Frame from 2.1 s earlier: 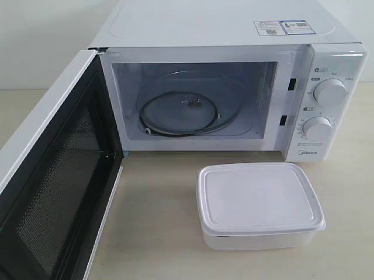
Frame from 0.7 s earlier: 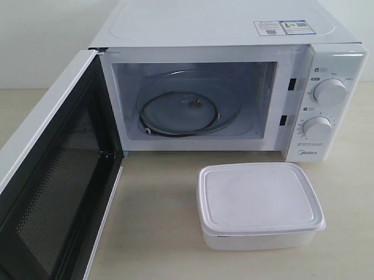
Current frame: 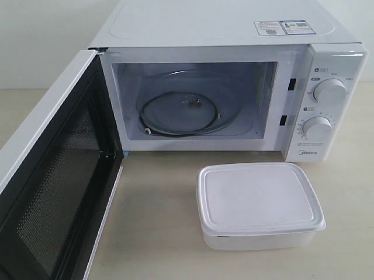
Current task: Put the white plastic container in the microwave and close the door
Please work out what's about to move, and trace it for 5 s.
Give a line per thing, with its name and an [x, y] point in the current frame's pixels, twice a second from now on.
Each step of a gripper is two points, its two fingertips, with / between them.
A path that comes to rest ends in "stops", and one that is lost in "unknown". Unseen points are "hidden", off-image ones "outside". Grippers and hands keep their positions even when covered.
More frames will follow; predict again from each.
white plastic container: [260, 205] [260, 205] [260, 205] [260, 205] [260, 205] [258, 206] [238, 210] [214, 214] [214, 214] [202, 221] [187, 229]
robot's right gripper: outside outside outside outside [349, 163]/[350, 163] [327, 178]/[327, 178] [298, 210]/[298, 210] [272, 243]/[272, 243] [287, 172]/[287, 172] [262, 189]/[262, 189] [228, 250]/[229, 250]

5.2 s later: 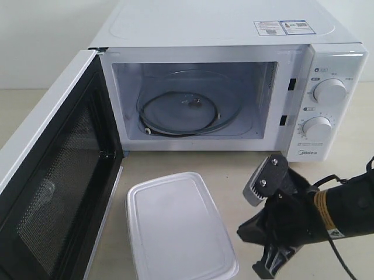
robot's right gripper: [240, 234]/[240, 234] [247, 157]/[247, 157] [259, 184]/[259, 184] [244, 202]/[244, 202] [241, 208]/[241, 208] [231, 187]/[231, 187] [218, 198]/[222, 200] [214, 232]/[225, 235] [211, 239]/[224, 240] stops

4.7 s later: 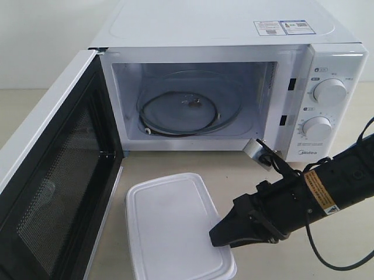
white plastic container: [179, 233] [177, 233] [177, 233] [177, 233] [164, 244] [164, 225] [165, 201] [165, 179] [172, 150] [196, 115] [202, 105]
robot's right gripper: [210, 239]/[223, 241] [208, 239]/[221, 243] [209, 238]/[222, 243] [209, 238]/[223, 243] [204, 250]/[207, 250] [204, 228]/[207, 228] [200, 209]/[203, 210] [197, 190]/[200, 192] [205, 166]/[208, 169] [216, 136]/[218, 140] [212, 118]/[214, 123]

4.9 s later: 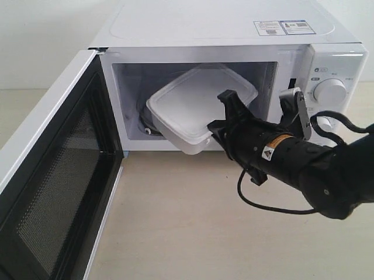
white plastic container: [201, 107] [207, 97] [198, 95] [194, 96] [191, 97] [190, 98] [189, 100] [189, 100] [189, 100] [185, 99] [181, 98]
robot's right gripper: [212, 125]/[214, 129] [216, 107]/[217, 112] [201, 105]/[202, 109] [196, 107]/[197, 111] [196, 104]/[197, 108] [192, 91]/[201, 117] [185, 111]/[197, 124] [184, 142]/[184, 142] [169, 150]/[170, 150] [180, 116]/[180, 116] [188, 119]/[188, 119]

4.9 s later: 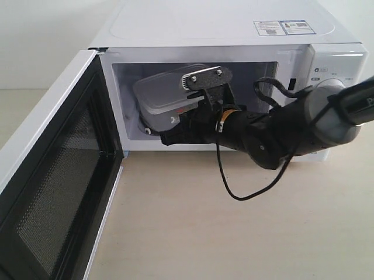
robot's right gripper: [183, 119]/[183, 119] [222, 140]/[222, 140] [236, 141]/[236, 141] [236, 140]/[236, 140] [236, 140]/[236, 139] [325, 116]/[325, 116] outside outside outside outside outside

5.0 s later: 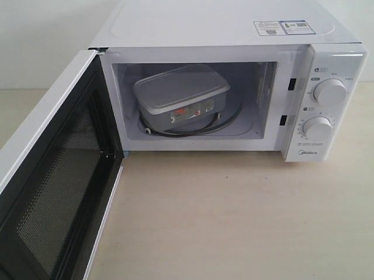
microwave door: [58, 182] [58, 182] [58, 182] [58, 182] [58, 182] [76, 184] [104, 187] [194, 152] [199, 132] [202, 121] [202, 121]
robot's left gripper: outside outside outside outside outside outside [66, 147]/[67, 147] [85, 126]/[86, 126] [85, 102]/[86, 103] [50, 77]/[52, 78] [47, 109]/[49, 110]
robot's right gripper: outside outside outside outside outside outside outside outside outside outside [353, 26]/[353, 26]

